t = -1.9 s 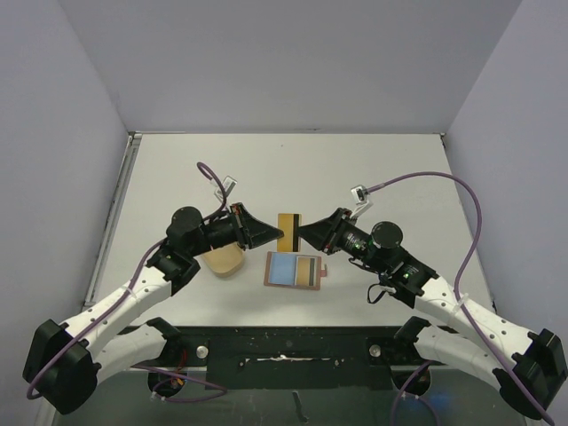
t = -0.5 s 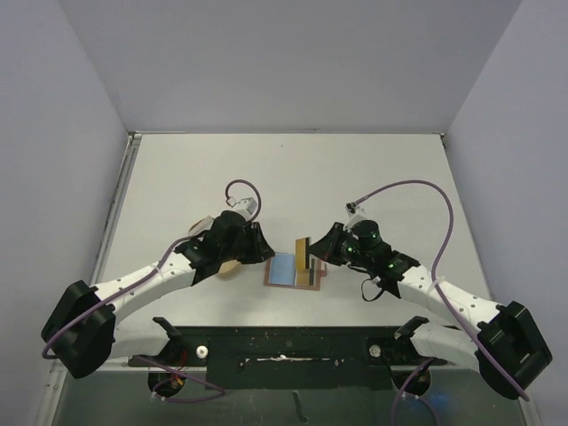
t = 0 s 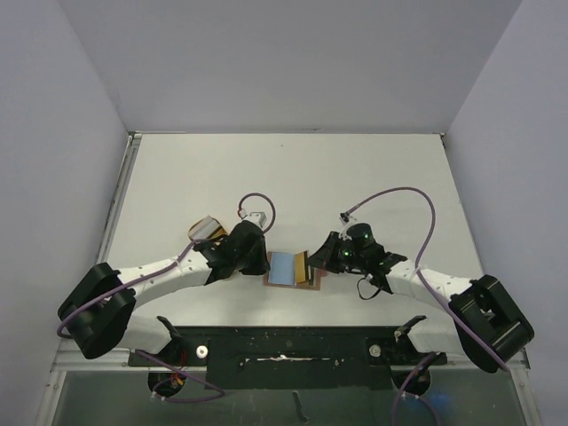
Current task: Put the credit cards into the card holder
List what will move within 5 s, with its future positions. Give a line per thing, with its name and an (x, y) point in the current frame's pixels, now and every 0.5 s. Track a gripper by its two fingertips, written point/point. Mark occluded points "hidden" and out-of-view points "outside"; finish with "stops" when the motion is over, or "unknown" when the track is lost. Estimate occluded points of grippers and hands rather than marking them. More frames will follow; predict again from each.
gold card with black stripe: (302, 267) (301, 272) (300, 272) (299, 272) (299, 271) (296, 271) (296, 271) (297, 271) (296, 270) (293, 268) (290, 267)
robot's left gripper: (269, 268)/(269, 268) (268, 273)/(268, 273) (268, 276)/(269, 276) (268, 278)/(268, 278) (261, 277)/(263, 277) stops
robot's right gripper: (307, 262)/(307, 262) (308, 267)/(308, 267) (306, 268)/(306, 268) (305, 267)/(305, 267) (303, 265)/(303, 265) (302, 266)/(302, 266) (303, 265)/(303, 265) (304, 265)/(304, 265) (302, 265)/(302, 265) (300, 263)/(300, 263) (295, 263)/(295, 263)

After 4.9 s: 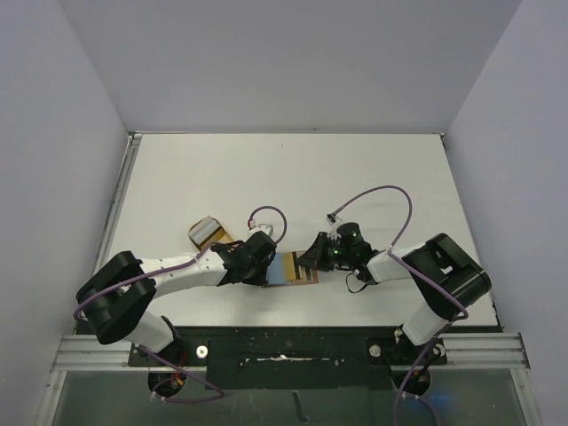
gold card with black stripe: (291, 266) (282, 269) (280, 271) (284, 271) (286, 272) (287, 272) (287, 272) (285, 273) stops
robot's left gripper: (263, 279)/(263, 280) (265, 279)/(265, 279) (265, 271)/(266, 272) (252, 261)/(262, 260) (256, 264)/(265, 262) (259, 264)/(265, 263) (265, 267)/(265, 267) (266, 272)/(266, 272) (266, 271)/(266, 271) (267, 265)/(271, 264) (268, 266)/(275, 264)
robot's right gripper: (296, 263)/(296, 263) (287, 265)/(289, 266) (283, 266)/(287, 267) (285, 267)/(292, 268) (281, 269)/(289, 270) (283, 270)/(293, 270) (284, 268)/(298, 267) (282, 272)/(292, 271) (279, 274)/(286, 273) (284, 268)/(288, 267) (289, 272)/(291, 272)

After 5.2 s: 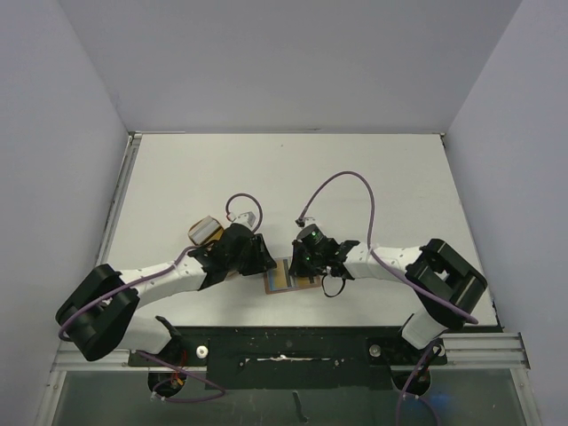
gold card with black stripe: (281, 274) (281, 274) (280, 274) (280, 274) (280, 274) (280, 274) (280, 274) (285, 274) (300, 272) stops
robot's left gripper: (268, 266)/(275, 265) (269, 266)/(277, 264) (269, 266)/(277, 264) (269, 266)/(277, 264) (268, 267)/(277, 266) (271, 268)/(279, 267) (272, 266)/(279, 264) (278, 263)/(284, 262) (295, 259)/(301, 258) (283, 247)/(295, 248) (226, 217)/(247, 221)
robot's right gripper: (290, 273)/(290, 273) (290, 273)/(290, 273) (288, 272)/(288, 272) (289, 273)/(291, 273) (291, 273)/(291, 273) (291, 273)/(291, 273) (290, 273)/(290, 273) (292, 271)/(294, 271) (308, 263)/(313, 263) (310, 256)/(324, 258) (309, 252)/(325, 253)

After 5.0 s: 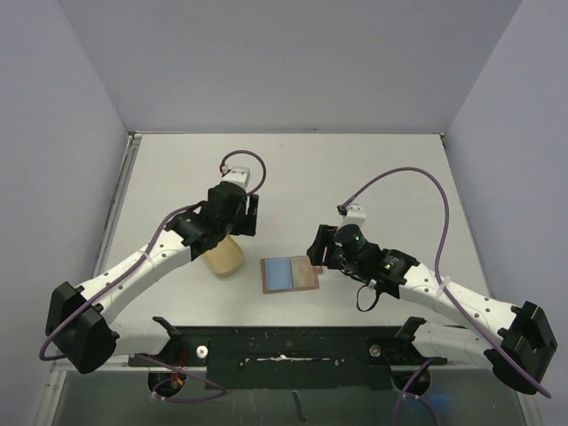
gold card with black stripe: hidden hidden hidden hidden hidden hidden hidden hidden hidden (241, 228) (272, 245)
robot's left gripper: (230, 217)/(252, 221) (195, 227)/(214, 233) (201, 230)/(218, 238) (199, 230)/(210, 236) (200, 231)/(208, 235) (200, 231)/(209, 236) (203, 232)/(207, 234) (208, 232)/(208, 232) (211, 232)/(211, 232) (242, 223)/(242, 223) (267, 246)/(267, 246)

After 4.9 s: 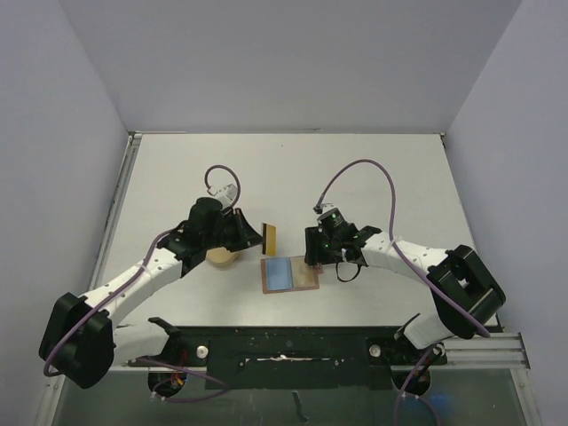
gold card with black stripe: (269, 240) (280, 257) (285, 275) (284, 274) (284, 273) (285, 272) (287, 273) (290, 274) (294, 274) (298, 274) (299, 274)
robot's left gripper: (264, 239)/(264, 239) (275, 256)/(275, 256) (279, 273)/(279, 273) (279, 272)/(279, 272) (276, 271)/(276, 271) (279, 271)/(279, 271) (279, 272)/(279, 272) (278, 272)/(282, 271) (283, 273)/(288, 272) (290, 273)/(295, 272) (282, 259)/(291, 259)
robot's right gripper: (307, 260)/(319, 259) (311, 269)/(317, 269) (309, 273)/(314, 273) (309, 272)/(314, 272) (308, 270)/(313, 270) (308, 270)/(313, 269) (308, 270)/(313, 269) (307, 269)/(318, 269) (311, 274)/(317, 274) (311, 272)/(314, 272) (312, 269)/(320, 268)

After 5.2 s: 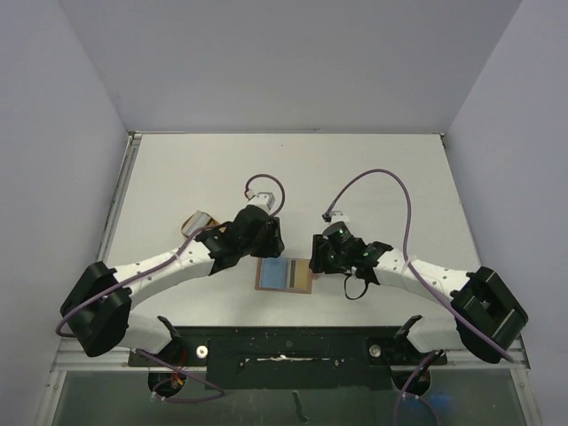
gold card with black stripe: hidden hidden hidden hidden hidden hidden hidden hidden (262, 223) (268, 229) (273, 234)
robot's left gripper: (272, 245)/(282, 246) (213, 216)/(224, 219) (195, 223)/(205, 227) (192, 228)/(202, 234) (191, 230)/(196, 232) (194, 230)/(196, 231) (199, 231)/(199, 231) (218, 227)/(218, 227) (253, 231)/(253, 231) (265, 241)/(265, 241) (264, 242)/(266, 243)
robot's right gripper: (311, 265)/(321, 265) (313, 264)/(323, 263) (311, 259)/(321, 258) (310, 258)/(321, 258) (311, 256)/(322, 256) (311, 256)/(322, 255) (311, 255)/(322, 255) (301, 247)/(311, 247) (289, 227)/(297, 228) (280, 228)/(286, 228) (281, 225)/(281, 225)

